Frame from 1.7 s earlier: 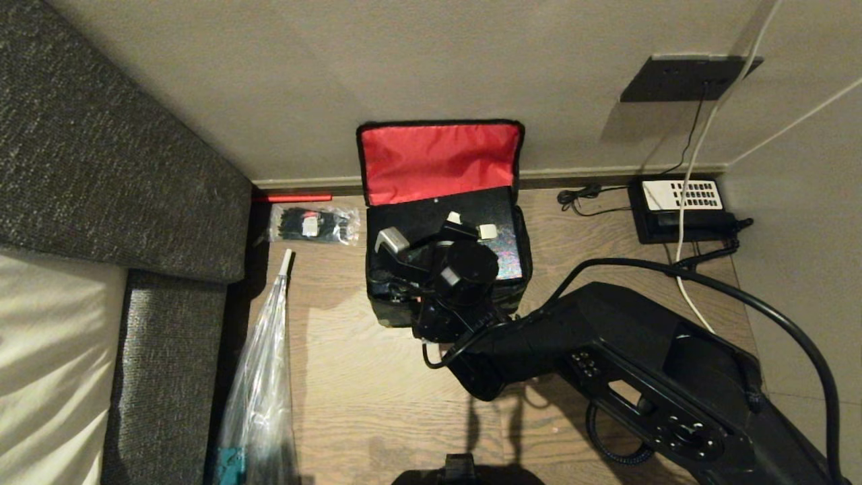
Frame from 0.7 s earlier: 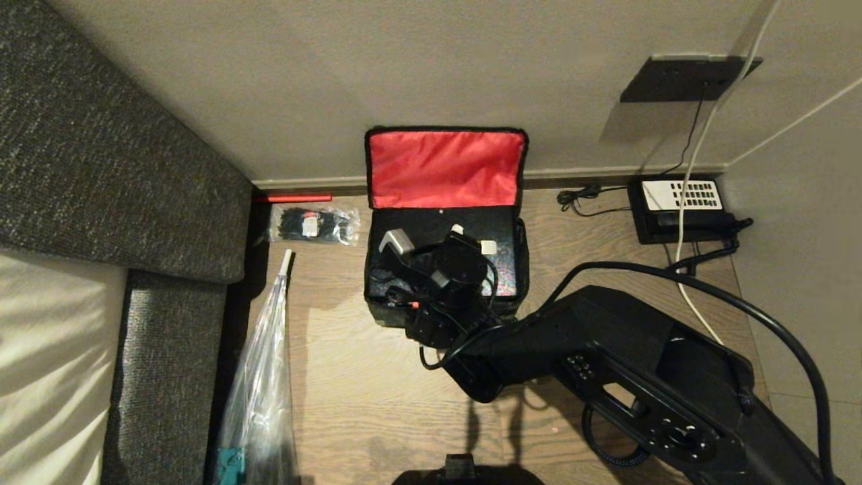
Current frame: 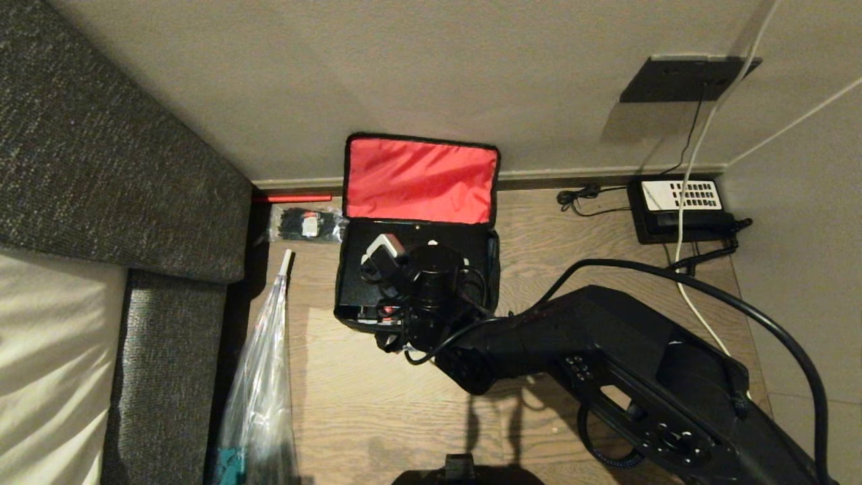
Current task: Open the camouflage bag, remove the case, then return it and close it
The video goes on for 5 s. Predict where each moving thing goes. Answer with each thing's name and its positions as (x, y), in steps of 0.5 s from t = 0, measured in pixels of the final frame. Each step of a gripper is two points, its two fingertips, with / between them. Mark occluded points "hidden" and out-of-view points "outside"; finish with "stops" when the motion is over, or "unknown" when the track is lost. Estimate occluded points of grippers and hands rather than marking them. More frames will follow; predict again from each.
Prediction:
black case with handle: (415, 271) (410, 266) (409, 260) (408, 254) (414, 250) (419, 254) (424, 248) (432, 242) (448, 243) (472, 237) (496, 232)
robot's right gripper: (416, 244)/(419, 241) (408, 234)/(411, 230) (407, 222)/(411, 218) (406, 216)/(410, 212) (414, 208)/(417, 204) (417, 216)/(420, 211) (419, 207)/(423, 202) (428, 197)/(432, 192) (446, 197)/(450, 193) (479, 196)/(483, 191) (508, 192)/(512, 187)

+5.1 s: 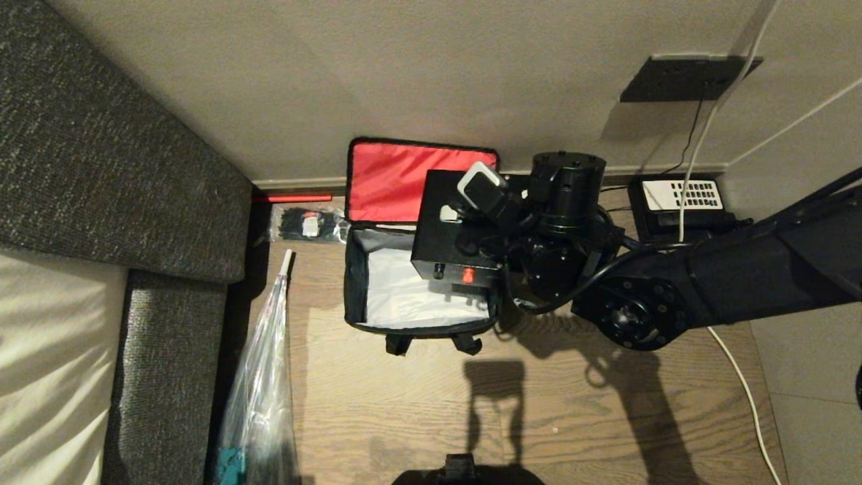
black case with handle: (500, 232) (521, 229) (545, 222) (560, 221) (576, 219) (597, 217) (619, 218) (632, 220) (641, 221) (645, 222) (646, 228)
camouflage bag with red-lined lid: (424, 238) (424, 238) (424, 238) (424, 239) (425, 240) (428, 241) (442, 258) (450, 265) stops
robot's right gripper: (512, 191)/(516, 187) (540, 188)/(544, 183) (567, 183)/(571, 178) (584, 176)/(588, 171) (606, 176)/(611, 172) (630, 174)/(635, 170) (656, 176)/(661, 172) (670, 175)/(675, 170) (682, 175)/(687, 170) (689, 174)/(695, 169) (698, 181)/(703, 177)

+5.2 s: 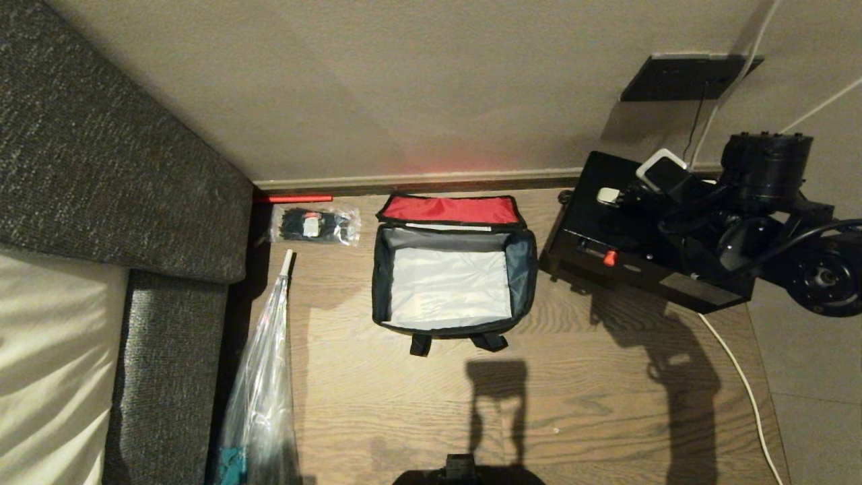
black case with handle: (645, 232) (630, 248) (617, 259) stops
robot's right gripper: (695, 189)/(701, 185) (667, 210)/(671, 206) (649, 230)/(653, 227) (644, 237)/(648, 234) (628, 273)/(654, 248) (660, 280)/(696, 246) (803, 305)/(805, 304) outside outside outside outside

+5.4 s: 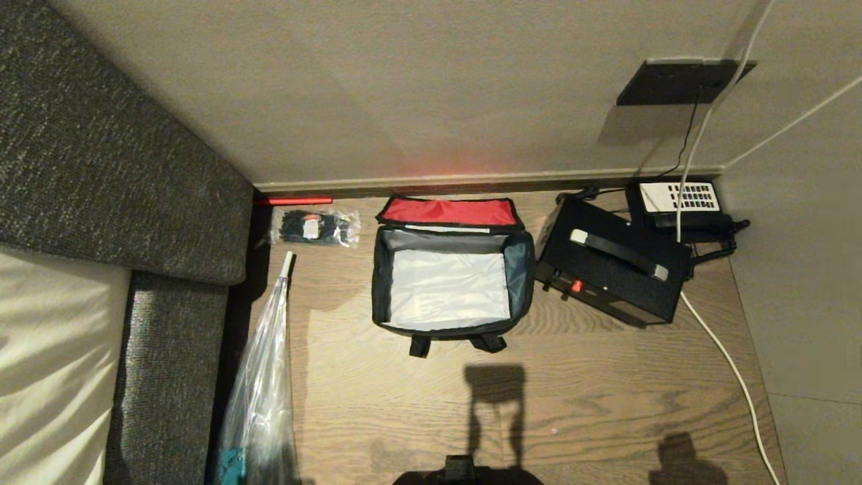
robot's right gripper: outside outside outside outside outside outside outside outside outside (690, 263)/(692, 263) (624, 260)/(655, 247)

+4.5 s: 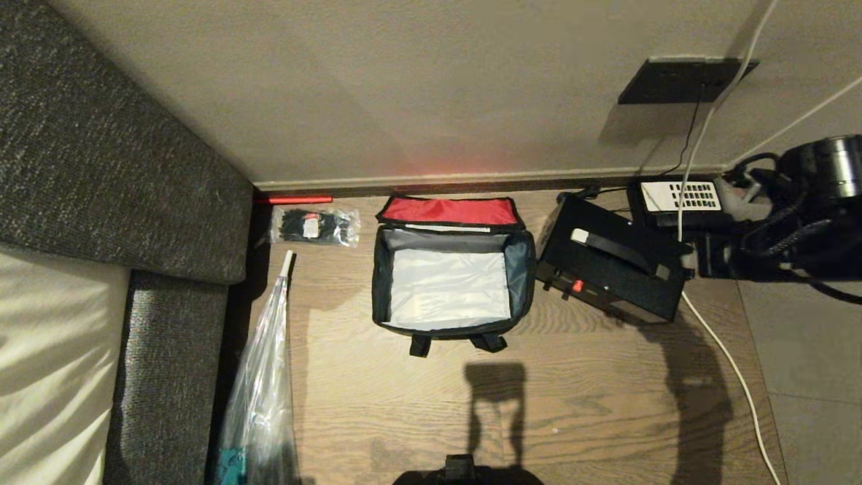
robot's right gripper: (682, 260)/(686, 260) (625, 261)/(657, 246) (650, 263)/(687, 223) (637, 262)/(671, 215) (630, 272)/(663, 226) (626, 258)/(662, 216) (624, 254)/(661, 212) (628, 240)/(670, 199) (636, 233)/(677, 194) (647, 227)/(663, 212) (650, 227)/(652, 225)

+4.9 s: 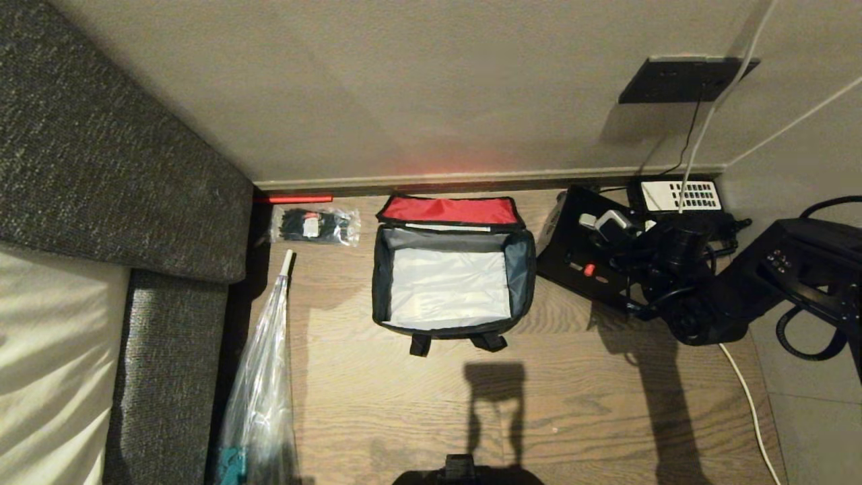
black case with handle: (616, 253) (613, 257) (612, 259) (612, 259) (612, 259) (617, 266) (627, 273) (643, 260) (635, 249) (591, 245) (516, 253)
robot's right gripper: (650, 226)/(652, 224) (644, 242)/(659, 227) (633, 250)/(660, 222) (619, 247)/(648, 216) (624, 239)/(640, 222) (633, 235)/(637, 231) (649, 240)/(654, 235) (691, 229)/(696, 223) (678, 210)/(685, 203) (604, 197)/(611, 189) (500, 205)/(507, 194)

